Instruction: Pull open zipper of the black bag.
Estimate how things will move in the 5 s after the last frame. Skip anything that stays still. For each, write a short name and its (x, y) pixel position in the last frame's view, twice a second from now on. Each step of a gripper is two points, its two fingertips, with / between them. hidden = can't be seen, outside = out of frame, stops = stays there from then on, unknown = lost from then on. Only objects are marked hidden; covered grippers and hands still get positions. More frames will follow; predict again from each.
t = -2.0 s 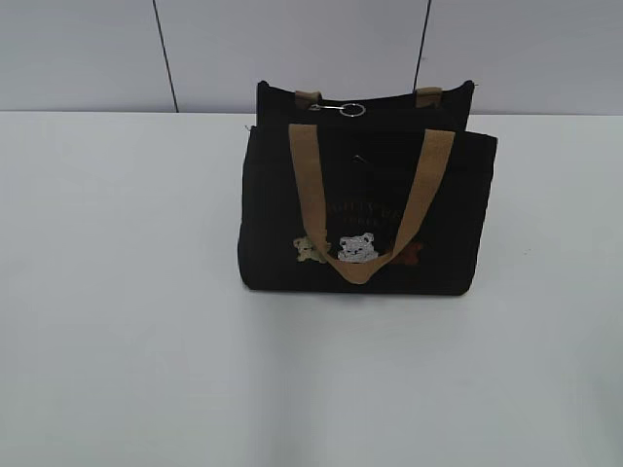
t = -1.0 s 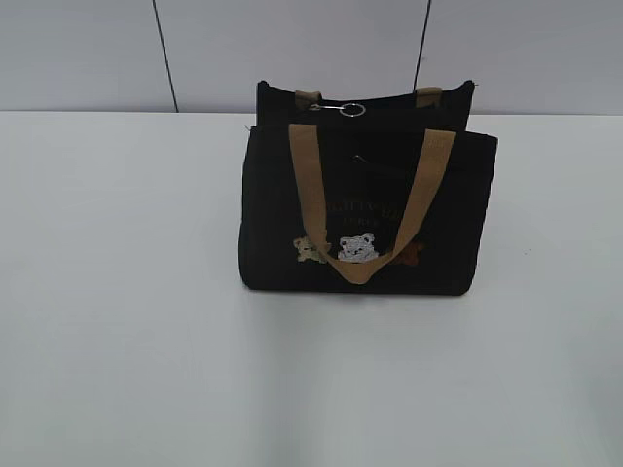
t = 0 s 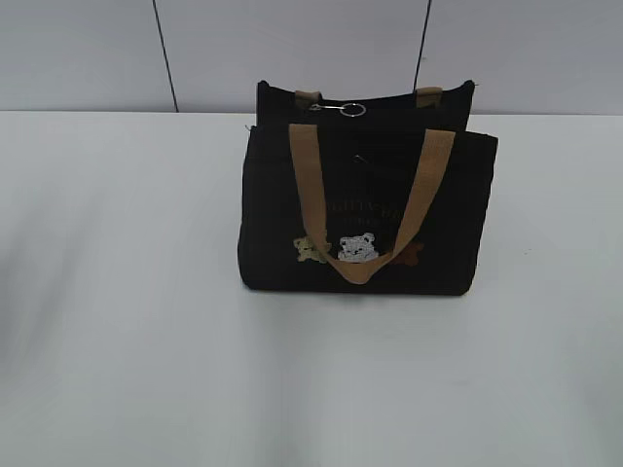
robot's left gripper: outside (122, 101)/(151, 122) (219, 105)/(229, 130) (277, 110)/(284, 134) (283, 125)/(283, 126) (283, 126)/(284, 127) stops
robot's right gripper: outside outside outside outside outside outside outside outside (495, 62)/(544, 65) (374, 63)/(414, 62) (340, 80)/(363, 65)

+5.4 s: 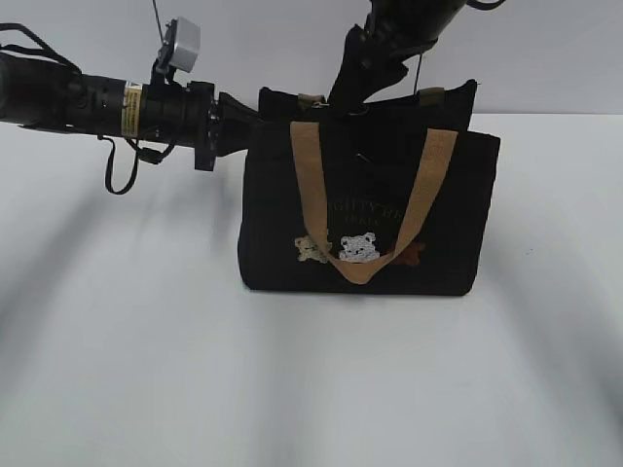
robot's right gripper: (335, 108)/(351, 88) (330, 117)/(343, 98) (339, 109)/(350, 91) (342, 118)/(352, 100) (317, 104)/(328, 90) (320, 86)/(344, 85) (327, 98)/(359, 104) (318, 100)/(356, 109) (314, 107)/(349, 117) (324, 111)/(338, 115) (330, 112)/(333, 113)

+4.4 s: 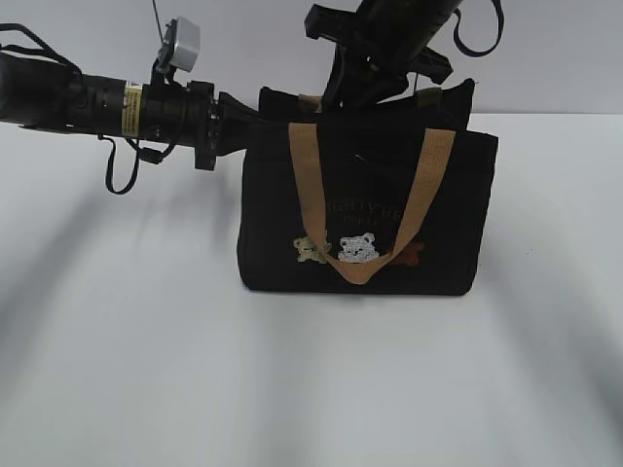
black tote bag: (365, 196) (365, 195) (366, 194) (367, 192) (370, 189) (372, 185) (377, 181) (379, 182) (380, 187) stops
silver ring zipper pull: (332, 111) (333, 108) (335, 105) (345, 97) (366, 82) (388, 67) (437, 56) (465, 53) (464, 84) (457, 108) (457, 109)
robot's left gripper: (283, 133)/(283, 134) (283, 133)/(283, 134) (284, 132)/(284, 133) (284, 132)/(284, 133) (284, 132)/(284, 133) (285, 129)/(285, 130) (284, 128)/(284, 129) (281, 127)/(281, 128) (281, 125)/(282, 131) (260, 84)/(267, 93) outside
robot's right gripper: (323, 110)/(339, 115) (327, 112)/(335, 114) (341, 105)/(342, 105) (349, 91)/(349, 91) (364, 74)/(364, 74) (406, 51)/(406, 51) (457, 41)/(457, 41) (487, 34)/(487, 34) (463, 32)/(501, 34) (461, 33)/(502, 32) (470, 6)/(513, 5)

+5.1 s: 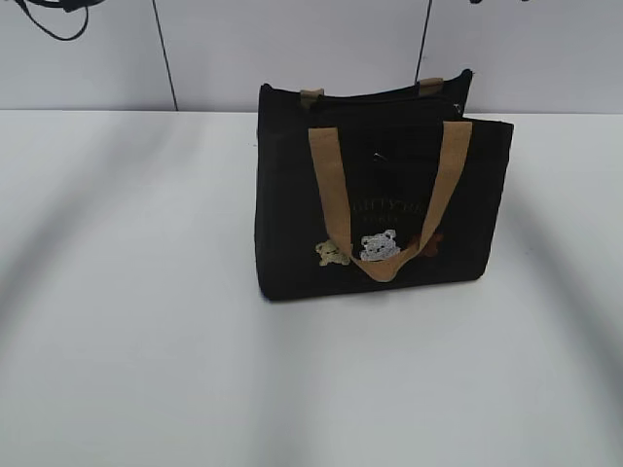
robot's left gripper: outside (51, 26)/(88, 22) (79, 47)/(114, 43) (77, 31)/(112, 26) (82, 32)/(116, 28) (86, 34)/(120, 29) (87, 34)/(121, 29) (95, 35)/(129, 30) (73, 29)/(109, 24) (36, 25)/(75, 23) (1, 47)/(46, 48)

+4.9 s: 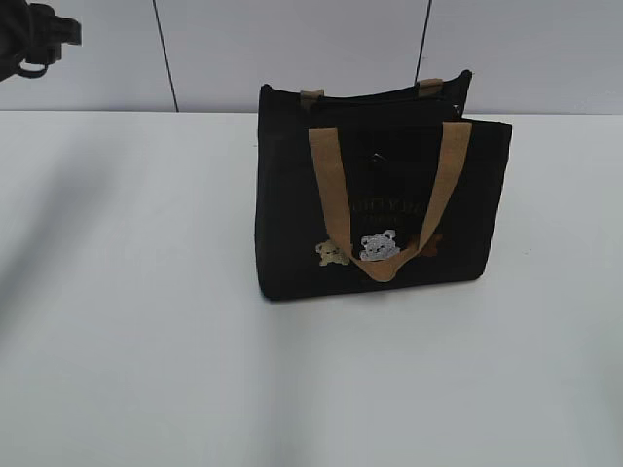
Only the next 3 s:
robot's left gripper: (14, 43)/(57, 45) outside outside stops

